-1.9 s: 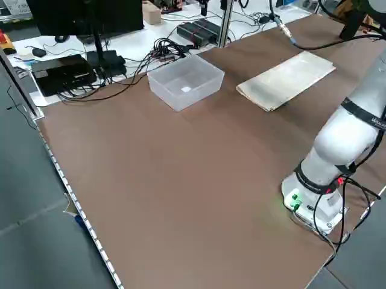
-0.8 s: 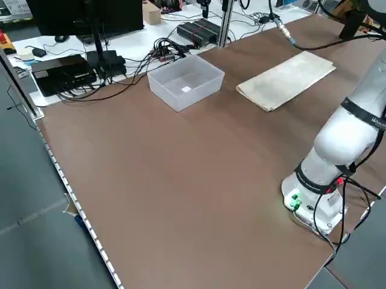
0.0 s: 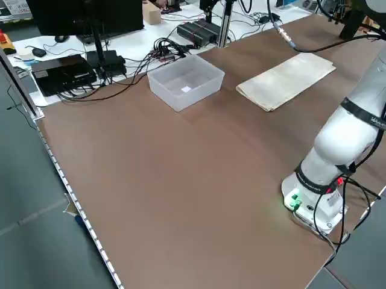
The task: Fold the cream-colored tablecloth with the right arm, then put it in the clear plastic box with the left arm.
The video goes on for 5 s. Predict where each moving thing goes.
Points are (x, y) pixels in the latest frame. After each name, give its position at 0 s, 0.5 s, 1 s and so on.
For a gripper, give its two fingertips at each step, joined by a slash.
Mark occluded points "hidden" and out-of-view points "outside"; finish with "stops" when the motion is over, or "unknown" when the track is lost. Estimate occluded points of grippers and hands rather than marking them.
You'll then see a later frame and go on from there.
right gripper: (329, 22)/(336, 24) (322, 32)/(328, 35) (318, 40)/(324, 43) (315, 48)/(321, 50) (312, 54)/(318, 57) (312, 57)/(317, 57) (311, 58)/(315, 58) (309, 59)/(312, 59) (308, 60)/(310, 60) stops

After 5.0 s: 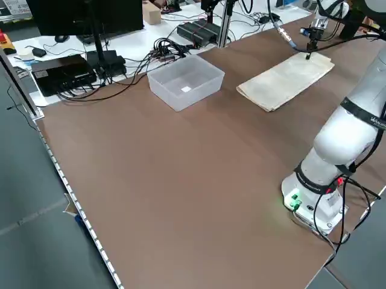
cream-colored tablecloth: (286, 79) (288, 76) (289, 74) (290, 71) (292, 69) (292, 69) (292, 68) (292, 67) (290, 68) (287, 70) (284, 71)
right gripper: (307, 60)/(309, 59) (308, 49)/(310, 48) (311, 44)/(313, 43) (314, 38)/(316, 38) (317, 33)/(319, 33) (315, 33)/(317, 32) (312, 32)/(314, 31) (309, 30)/(311, 29) (304, 32)/(306, 31) (298, 36)/(299, 36) (293, 39)/(294, 39)

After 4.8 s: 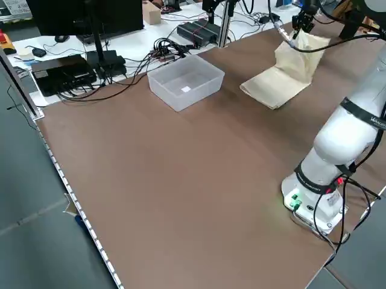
cream-colored tablecloth: (285, 71) (282, 72) (281, 73) (281, 75) (280, 78) (279, 81) stops
right gripper: (294, 39)/(296, 39) (291, 41)/(292, 41) (289, 45)/(291, 45) (288, 50)/(290, 50) (287, 57)/(289, 57) (286, 62)/(288, 62) (285, 63)/(287, 63) (283, 64)/(285, 64) (280, 65)/(282, 65) (278, 65)/(280, 65) (276, 65)/(278, 65)

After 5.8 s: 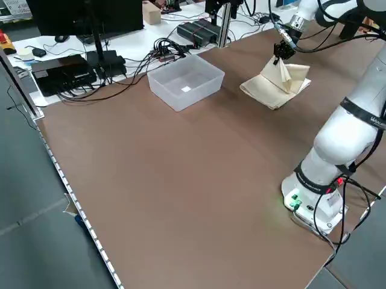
left gripper: (214, 26)/(233, 19) (216, 28)/(235, 21) (218, 30)/(237, 23) (220, 32)/(239, 23) (222, 33)/(241, 24) (232, 48)/(249, 38) (241, 63)/(258, 53) (244, 75)/(260, 65) (246, 86)/(261, 77) (247, 95)/(262, 86) (248, 96)/(263, 87)
right gripper: (274, 64)/(276, 64) (273, 63)/(277, 64) (272, 61)/(278, 63) (271, 58)/(277, 61) (270, 55)/(276, 58) (273, 45)/(279, 49) (276, 35)/(282, 39) outside outside outside outside

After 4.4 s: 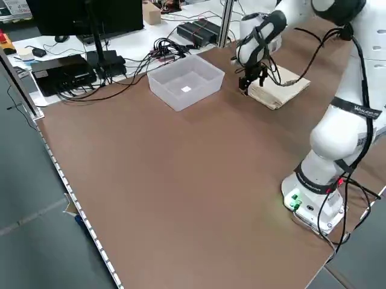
left gripper: (247, 95)/(262, 86) (248, 96)/(263, 87) (249, 96)/(264, 87) (251, 97)/(262, 90) (253, 94)/(259, 89) (253, 86)/(258, 83) (253, 78)/(256, 76) (260, 74)/(263, 72) (271, 72)/(274, 70) (268, 70)/(270, 69) (262, 65)/(264, 63)

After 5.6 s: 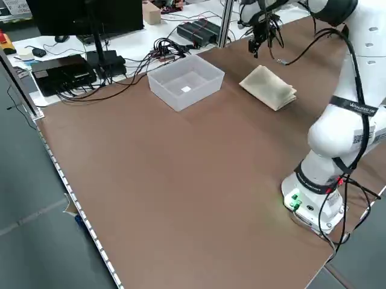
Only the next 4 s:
cream-colored tablecloth: (268, 87) (268, 87) (268, 87) (268, 87) (269, 87) (272, 85) (271, 82) (261, 76) (244, 68)
left gripper: (255, 58)/(258, 57) (251, 73)/(253, 72) (248, 85)/(252, 82) (247, 91)/(256, 85) (249, 93)/(258, 87) (253, 92)/(259, 87) (253, 86)/(258, 83) (245, 73)/(250, 69) (231, 56)/(238, 50)

